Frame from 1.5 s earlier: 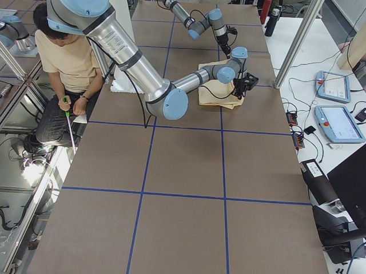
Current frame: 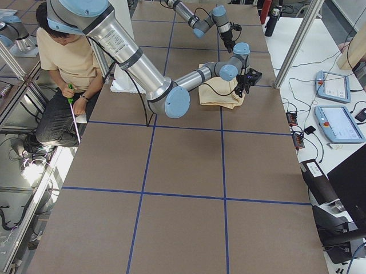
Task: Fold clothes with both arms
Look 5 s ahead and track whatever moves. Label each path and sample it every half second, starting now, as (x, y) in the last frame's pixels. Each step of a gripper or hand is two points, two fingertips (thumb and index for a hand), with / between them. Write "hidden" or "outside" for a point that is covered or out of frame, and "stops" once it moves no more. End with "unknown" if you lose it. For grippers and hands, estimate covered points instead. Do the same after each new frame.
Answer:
pale yellow garment: (221, 84) (221, 84) (221, 84) (221, 84) (221, 84) (220, 85) (212, 87) (194, 90) (189, 91) stops
green-handled reacher stick: (74, 115) (71, 113) (69, 110) (70, 105) (74, 97) (71, 106) (68, 113) stops
hand on the left: (73, 91)/(71, 95) (70, 83)/(69, 87) (67, 74)/(66, 79) (67, 68)/(66, 73) (70, 64)/(70, 69) (66, 78)/(65, 83) (62, 89)/(61, 94) stops
hand on the right: (74, 110)/(77, 115) (73, 110)/(76, 115) (72, 111)/(75, 115) (72, 111)/(75, 115) (72, 111)/(75, 115) (73, 110)/(75, 115) (71, 94)/(72, 97) (67, 56)/(62, 53) (67, 45)/(60, 40) (68, 44)/(61, 39) (69, 63)/(64, 60)
robot's left gripper: (231, 54)/(235, 56) (228, 49)/(232, 50) (227, 47)/(231, 48) (227, 46)/(231, 47) (227, 46)/(231, 47) (227, 46)/(231, 47) (227, 44)/(231, 44) (222, 44)/(225, 43) (206, 50)/(210, 50) (194, 61)/(197, 64) (194, 65)/(196, 67)
robot's right gripper: (245, 92)/(240, 98) (228, 92)/(221, 100) (215, 94)/(207, 102) (208, 99)/(200, 106) (205, 99)/(197, 106) (201, 102)/(200, 102) (189, 99)/(189, 99) (159, 85)/(158, 85) (167, 75)/(160, 81) (185, 75)/(173, 84) (189, 77)/(178, 86)

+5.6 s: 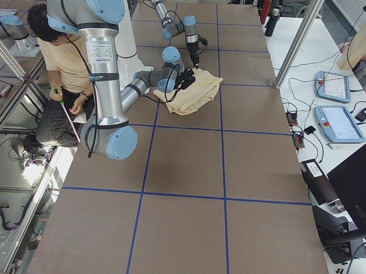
pale yellow garment: (189, 91) (194, 89) (199, 87) (204, 85) stops
green-handled reacher stick: (67, 115) (69, 118) (71, 121) (73, 124) (75, 123) (77, 121) (78, 120) stops
hand on the left: (60, 91)/(59, 96) (70, 89)/(69, 94) (80, 87)/(78, 92) (90, 85)/(87, 89) (91, 86)/(88, 91) stops
robot's left gripper: (195, 67)/(197, 69) (196, 68)/(197, 69) (204, 66)/(204, 66) (226, 66)/(226, 66) (234, 65)/(235, 66) (232, 61)/(235, 63) stops
robot's right gripper: (190, 80)/(179, 89) (190, 80)/(179, 89) (191, 79)/(179, 88) (197, 79)/(185, 88) (199, 80)/(188, 89) (192, 82)/(182, 90) (185, 86)/(175, 94) (184, 88)/(175, 94) (183, 88)/(175, 94) (183, 88)/(175, 94) (180, 91)/(179, 92)

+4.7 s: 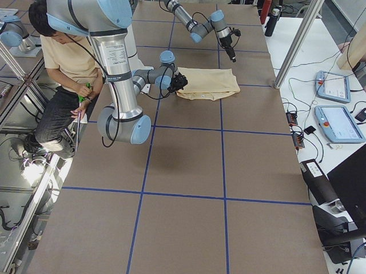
pale yellow garment: (207, 83) (207, 83) (207, 83) (206, 84) (206, 84) (206, 84) (206, 84) (206, 84) (205, 84) (199, 83) (196, 83)
robot's left gripper: (232, 60)/(234, 62) (232, 60)/(234, 62) (226, 55)/(228, 57) (207, 54)/(210, 54) (183, 62)/(187, 62) (176, 66)/(180, 67) (173, 68)/(176, 69) (173, 70)/(176, 70) (175, 70)/(175, 70) (171, 61)/(171, 61) (172, 58)/(172, 58)
robot's right gripper: (182, 89)/(176, 94) (180, 91)/(180, 91) (180, 88)/(180, 88) (179, 88)/(178, 88) (177, 87)/(176, 88) (177, 87)/(176, 88) (177, 87)/(176, 88) (177, 87)/(176, 88) (176, 87)/(176, 87) (170, 85)/(169, 85) (173, 81)/(173, 82)

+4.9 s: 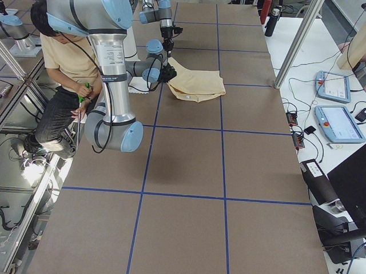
pale yellow garment: (194, 83) (201, 84) (205, 86) (207, 86) (209, 86) stops
hand on the left: (91, 88)/(88, 93) (91, 88)/(88, 93) (91, 88)/(88, 93) (91, 88)/(88, 93) (91, 88)/(88, 93) (91, 88)/(88, 93) (90, 87)/(88, 92) (88, 86)/(85, 91) (86, 85)/(84, 90) stops
robot's left gripper: (170, 58)/(170, 58) (190, 60)/(190, 60) (209, 61)/(209, 61) (216, 63)/(216, 63) (219, 66)/(219, 66) (228, 61)/(232, 62) (230, 56)/(234, 57) (231, 37)/(231, 40) (228, 14)/(226, 17) (219, 2)/(215, 6) outside/(211, 2)
robot's right gripper: (170, 82)/(169, 82) (194, 82)/(193, 82) (210, 85)/(210, 86) (218, 88)/(217, 88) (223, 89)/(222, 90) (238, 87)/(230, 91) (245, 88)/(234, 96) (247, 111)/(241, 124) (243, 147)/(240, 164) (221, 172)/(222, 191) (215, 168)/(218, 187)

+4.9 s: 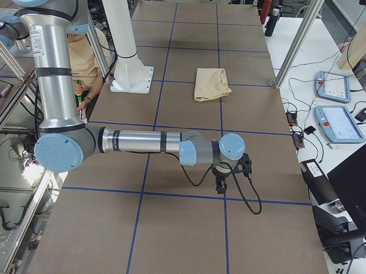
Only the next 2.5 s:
robot's right gripper: (215, 170)/(218, 189) (215, 168)/(218, 188) (215, 166)/(219, 186) (210, 167)/(214, 187) (211, 156)/(215, 175) (209, 154)/(214, 173)

